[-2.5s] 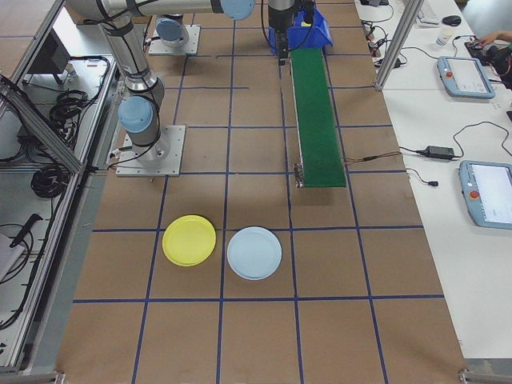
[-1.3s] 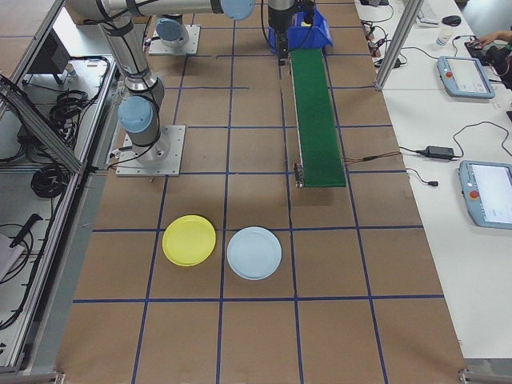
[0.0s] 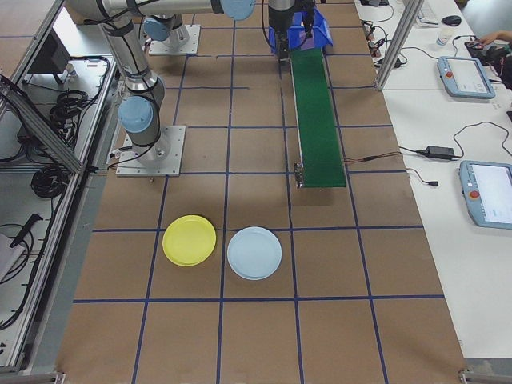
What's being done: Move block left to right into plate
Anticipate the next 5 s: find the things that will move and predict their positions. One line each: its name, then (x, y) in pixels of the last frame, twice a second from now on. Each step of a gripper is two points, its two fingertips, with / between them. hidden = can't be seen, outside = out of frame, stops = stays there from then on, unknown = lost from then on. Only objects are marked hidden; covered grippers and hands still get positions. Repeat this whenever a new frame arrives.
purple block: hidden (308, 54) (309, 58) (310, 63) (311, 68) (311, 72) (312, 77) (313, 82) (314, 87) (315, 92) (315, 98)
yellow block: hidden hidden hidden hidden hidden hidden hidden hidden hidden (313, 27) (309, 46)
right gripper: (309, 38)/(308, 34) (310, 43)/(309, 38) outside outside outside outside outside outside outside (310, 27)/(309, 23) (309, 35)/(308, 31)

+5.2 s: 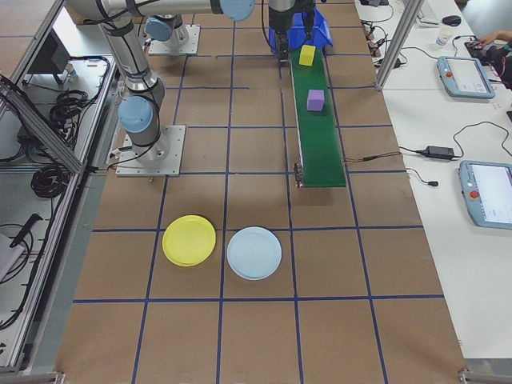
purple block: (315, 100) (316, 106) (318, 112) (318, 118) (319, 125) (319, 131) (320, 137) (308, 162) (293, 193) (278, 224) (267, 234)
yellow block: (307, 55) hidden hidden hidden hidden (311, 78) (312, 84) (313, 89) (314, 95) (314, 101) (315, 107)
left gripper: (282, 66)/(282, 61) (294, 89)/(294, 83) (307, 113)/(307, 106) (314, 124)/(314, 115) (322, 134)/(321, 125) (330, 145)/(328, 134) (328, 148)/(327, 139) (316, 173)/(314, 164) (301, 204)/(299, 195) (286, 236)/(283, 226) (278, 247)/(275, 236)

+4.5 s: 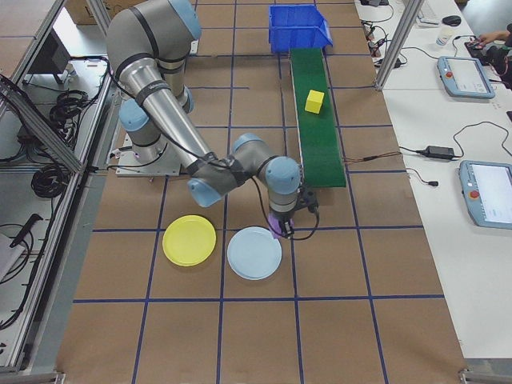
purple block: (278, 225) (267, 235) (256, 244) stops
yellow block: (314, 102) (315, 107) (316, 113) (317, 119) (318, 126) (319, 132) (319, 138) (311, 146) (294, 155) (268, 174) (236, 200)
left gripper: (286, 237)/(282, 227) (278, 247)/(274, 236) (271, 256)/(267, 244) (297, 205)/(294, 194) (323, 155)/(322, 145) (327, 147)/(327, 137) (325, 152)/(325, 142) (316, 158)/(316, 149) (301, 167)/(300, 158) (275, 183)/(275, 175) (239, 208)/(241, 200)

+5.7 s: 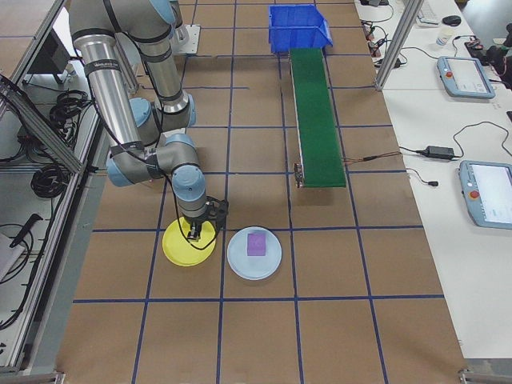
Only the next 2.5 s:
yellow block: (193, 234) (191, 244) stops
left gripper: (193, 240)/(196, 233) (189, 246)/(194, 237) (228, 228)/(230, 219) (256, 178)/(256, 171) (277, 119)/(277, 112) (294, 71)/(294, 66)

